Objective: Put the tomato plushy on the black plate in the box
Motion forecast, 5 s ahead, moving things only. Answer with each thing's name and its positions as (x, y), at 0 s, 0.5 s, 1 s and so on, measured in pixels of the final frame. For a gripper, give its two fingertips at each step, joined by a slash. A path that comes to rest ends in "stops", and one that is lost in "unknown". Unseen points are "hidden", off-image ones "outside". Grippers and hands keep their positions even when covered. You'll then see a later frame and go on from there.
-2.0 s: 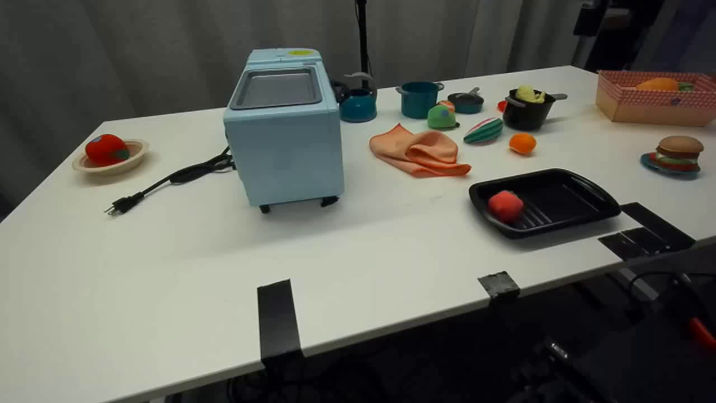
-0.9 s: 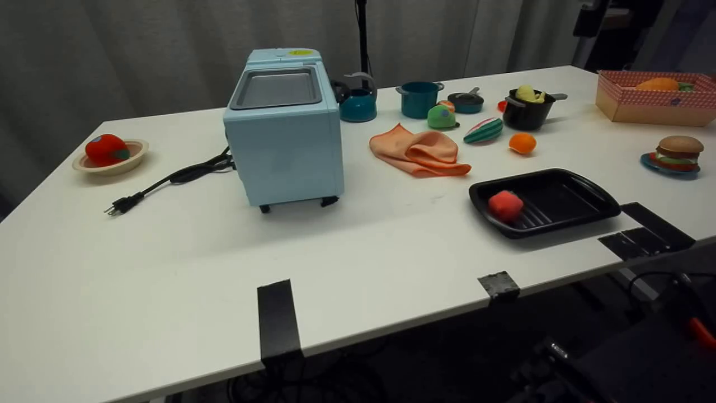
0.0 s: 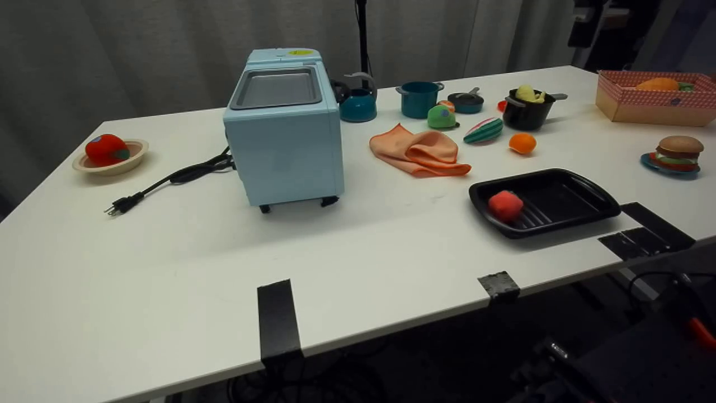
red tomato plushy: (506, 206) (506, 206) (506, 206) (506, 206) (506, 206) (506, 206) (517, 205) (515, 202) (501, 147) (482, 96) (458, 64)
black robot gripper: (578, 46)/(623, 41) (548, 74)/(595, 67) (512, 110)/(559, 97) (497, 146)/(540, 134) (495, 178)/(536, 165) (497, 198)/(538, 183) (501, 213)/(535, 198) (509, 212)/(521, 202) (496, 156)/(508, 149) (476, 103)/(488, 97) (451, 70)/(464, 65)

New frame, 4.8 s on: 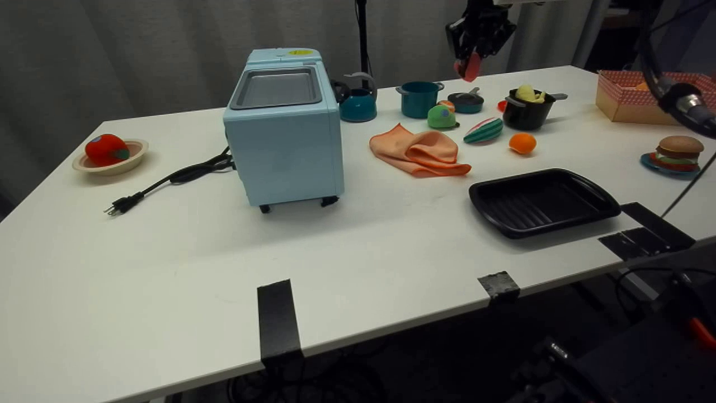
red tomato plushy: (468, 67) (444, 59) (440, 57) (436, 54) (437, 50) (471, 41) (505, 33) (555, 12) (603, 1) hidden hidden
black robot gripper: (462, 74)/(474, 68) (437, 65)/(451, 61) (433, 63)/(446, 58) (430, 60)/(443, 55) (432, 56)/(444, 51) (465, 46)/(478, 42) (498, 36)/(511, 33) (548, 17)/(561, 13) outside outside outside

